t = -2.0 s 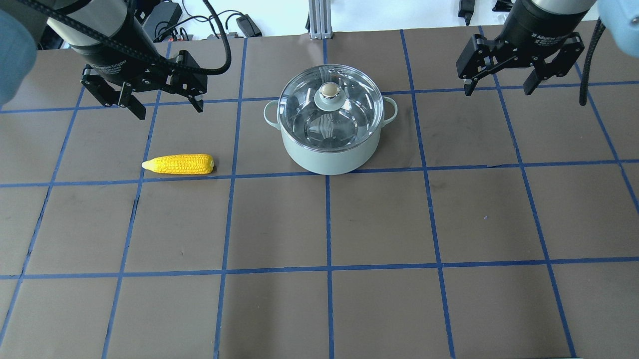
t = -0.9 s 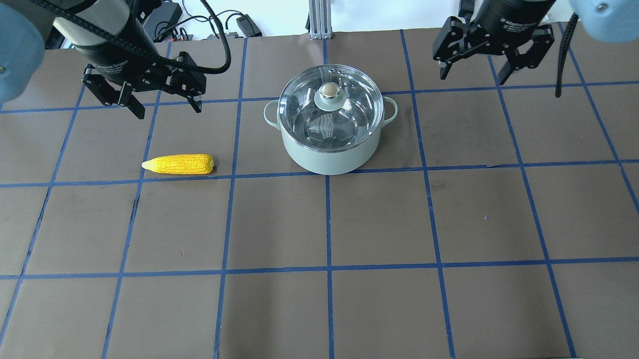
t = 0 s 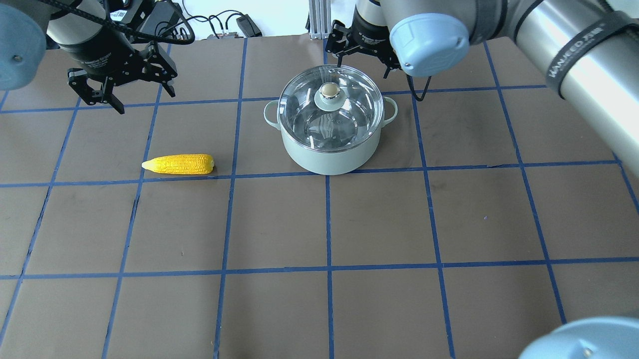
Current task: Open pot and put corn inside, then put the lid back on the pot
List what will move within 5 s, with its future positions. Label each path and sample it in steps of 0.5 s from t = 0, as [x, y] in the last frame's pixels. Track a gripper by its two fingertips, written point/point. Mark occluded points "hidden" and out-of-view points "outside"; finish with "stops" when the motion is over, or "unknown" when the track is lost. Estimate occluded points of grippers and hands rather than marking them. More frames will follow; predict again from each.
glass pot lid: [330, 107] [330, 107] [330, 107] [330, 107] [330, 107] [330, 107] [334, 98] [371, 96] [436, 110] [485, 111] [489, 111]
yellow corn cob: [180, 165] [180, 165] [180, 165] [180, 165] [180, 165] [180, 165] [180, 165] [180, 167] [179, 172] [174, 165] [168, 140]
robot's left gripper: [128, 111]/[174, 95] [125, 126]/[161, 98] [136, 139]/[156, 107] [162, 154]/[173, 123] [167, 161]/[174, 132] [169, 174]/[175, 146] [172, 175]/[177, 147] [175, 188]/[183, 160] [178, 184]/[183, 167] [173, 176]/[178, 162] [152, 128]/[158, 116]
robot's right gripper: [348, 63]/[390, 74] [324, 74]/[363, 81] [320, 81]/[358, 86] [311, 88]/[349, 92] [315, 90]/[349, 91] [322, 91]/[343, 92] [322, 83]/[343, 84] [360, 69]/[385, 70] [441, 89]/[470, 89] [476, 83]/[505, 83] [478, 84]/[507, 83]

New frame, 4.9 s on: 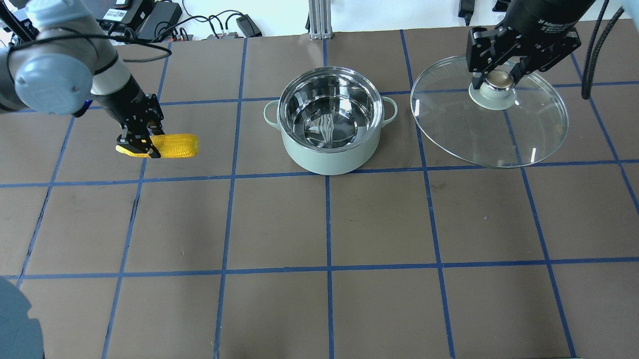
glass pot lid: [489, 111] [489, 111] [489, 111] [489, 111] [489, 111] [489, 111] [489, 111] [489, 111] [489, 111] [489, 111] [478, 98]
yellow corn cob: [159, 147] [198, 118] [238, 90] [283, 75] [308, 80] [317, 91] [322, 103] [324, 109] [323, 114] [330, 123] [332, 126]
robot's left gripper: [151, 141]/[158, 128] [190, 114]/[197, 102] [246, 92]/[251, 79] [283, 82]/[285, 69] [314, 92]/[314, 80] [324, 104]/[324, 93] [325, 109]/[325, 97] [323, 119]/[323, 108] [323, 124]/[323, 111] [323, 124]/[323, 102] [320, 108]/[321, 84]

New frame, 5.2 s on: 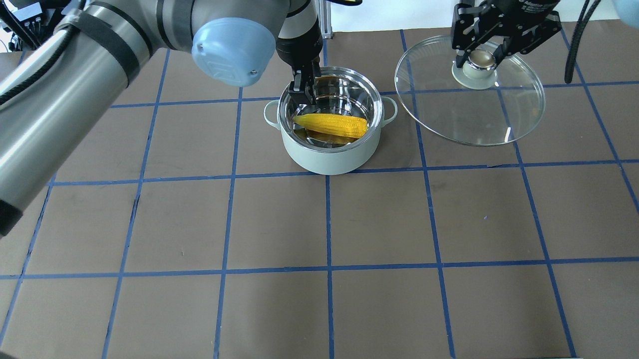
glass pot lid: [470, 90] [402, 82] [337, 96] [326, 105] [330, 102] [332, 102] [332, 104] stops
robot's left gripper: [311, 103]/[314, 77] [224, 89]/[235, 60] [102, 94]/[139, 62] [93, 86]/[142, 65] [121, 81]/[168, 63] [152, 82]/[199, 65] [154, 86]/[201, 72] [149, 92]/[197, 79] stops
robot's right gripper: [463, 65]/[492, 67] [399, 56]/[426, 56] [332, 74]/[356, 75] [314, 87]/[336, 88] [322, 83]/[343, 84] [324, 85]/[345, 87] [325, 86]/[345, 88] stops

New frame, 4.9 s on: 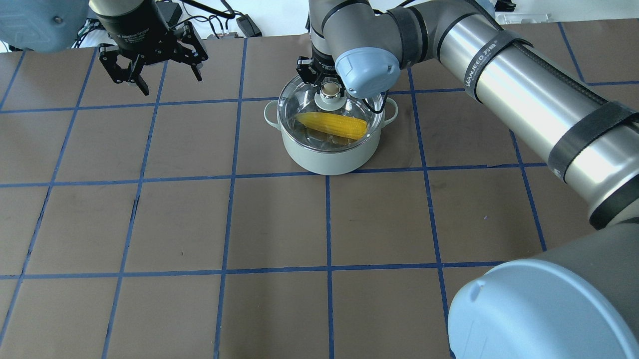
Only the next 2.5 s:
robot's right gripper: [323, 90]/[344, 92] [321, 86]/[345, 89] [351, 72]/[396, 74] [450, 89]/[507, 87] [460, 96]/[519, 94] [460, 97]/[518, 94]

